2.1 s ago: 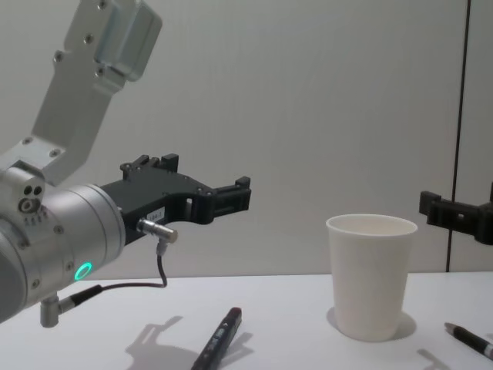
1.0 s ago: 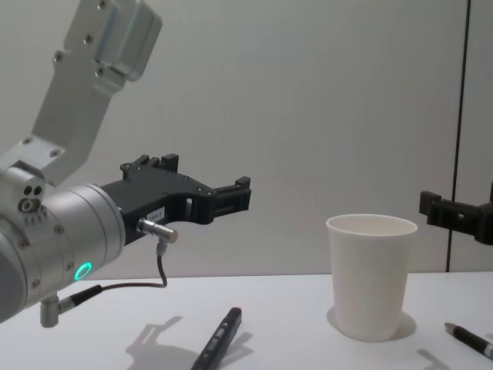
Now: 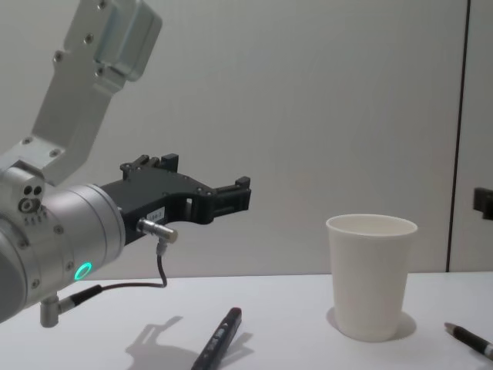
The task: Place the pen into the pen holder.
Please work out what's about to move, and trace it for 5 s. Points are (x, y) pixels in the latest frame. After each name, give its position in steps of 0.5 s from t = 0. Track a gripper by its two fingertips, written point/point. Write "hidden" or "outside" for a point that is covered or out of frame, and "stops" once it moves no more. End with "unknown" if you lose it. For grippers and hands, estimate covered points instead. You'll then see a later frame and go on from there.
right gripper: (479, 199)/(491, 190) outside outside outside (486, 322)/(491, 311) (473, 343)/(491, 331) (469, 353)/(491, 340) (468, 357)/(491, 344) (469, 358)/(491, 345) (472, 358)/(491, 345) (475, 356)/(491, 345)

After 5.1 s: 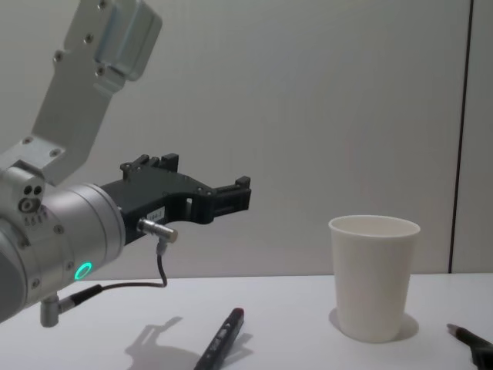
black pen with silver tip: (488, 350) (488, 350) (491, 346) (489, 316) (485, 279) (471, 207) (456, 141) (428, 112) (396, 126) (363, 147) (346, 166)
right gripper: (475, 356)/(491, 345) (484, 353)/(491, 345) (491, 350)/(491, 343) (486, 318)/(491, 311) (478, 277)/(491, 271) (464, 204)/(479, 197) (443, 133)/(460, 126) (414, 102)/(432, 94) (382, 117)/(399, 108) (350, 139)/(366, 130) (334, 157)/(349, 150)

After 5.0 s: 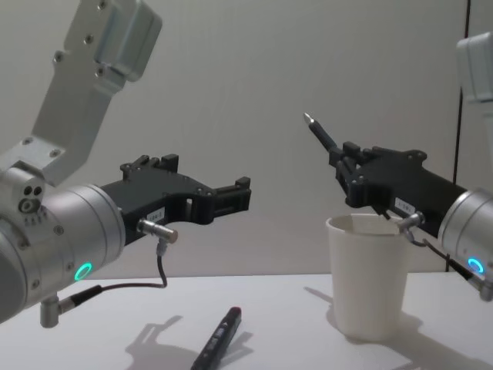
black pen with silver tip: (346, 166) (350, 215) (353, 256) stops
white paper cup: (371, 277) (365, 276) (360, 275) stops
left gripper: (172, 163)/(243, 186) (172, 163)/(243, 186) (172, 163)/(243, 186) (172, 163)/(243, 186) (172, 163)/(243, 186) (172, 163)/(243, 186) (172, 163)/(243, 186) (172, 165)/(244, 188) (170, 180)/(243, 203) (166, 225)/(242, 246) (167, 275)/(246, 295)
right gripper: (334, 157)/(349, 150) (321, 165)/(355, 152) (316, 169)/(366, 150) (340, 154)/(401, 136) (368, 157)/(431, 142) (401, 180)/(468, 168) (419, 195)/(487, 183) (425, 202)/(491, 190) stops

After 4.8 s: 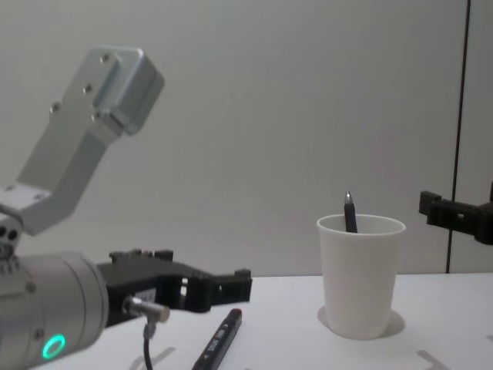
left gripper: (165, 258)/(243, 278) (169, 301)/(250, 319) (170, 330)/(252, 348) (165, 339)/(247, 357) (162, 349)/(244, 365) (162, 353)/(239, 366) (166, 354)/(232, 365) (170, 354)/(230, 365) (174, 355)/(228, 365) (184, 356)/(225, 364) (191, 353)/(218, 359)

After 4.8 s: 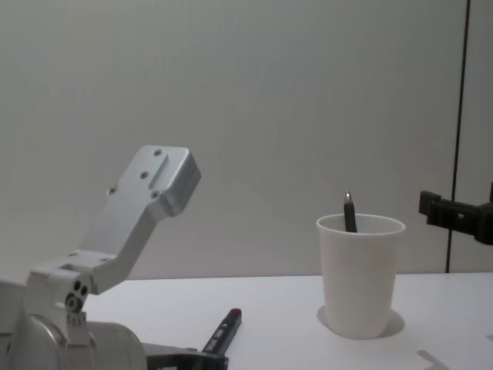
black marker with red end: (215, 348) (215, 336) (213, 313) (207, 246) (230, 182) (281, 143) (332, 129) (372, 127) (385, 138) (388, 143) (391, 146)
left gripper: (191, 357)/(220, 363) (191, 346)/(217, 352) (188, 325)/(212, 331) (181, 261)/(202, 266) (199, 203)/(220, 207) (242, 170)/(264, 172) (289, 159)/(310, 162) (326, 160)/(347, 163) (338, 170)/(360, 173) (342, 174)/(364, 178) (344, 177)/(366, 181)
right gripper: (425, 202)/(491, 190) (425, 202)/(491, 190) (425, 202)/(491, 190) (425, 202)/(491, 190) (425, 202)/(491, 190) (425, 202)/(491, 190) (425, 202)/(491, 190) (425, 202)/(491, 190) (425, 197)/(491, 187) (423, 175)/(491, 173) (432, 150)/(491, 160)

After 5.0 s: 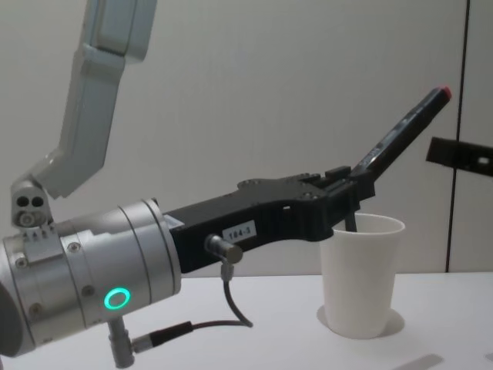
right gripper: (432, 150)/(491, 160) (480, 145)/(491, 177) (461, 104)/(490, 152) (435, 81)/(475, 140) (403, 84)/(445, 150) (379, 92)/(422, 159) (364, 99)/(408, 165) (358, 103)/(404, 170) (364, 99)/(409, 168) (369, 103)/(404, 158) (380, 116)/(403, 145)

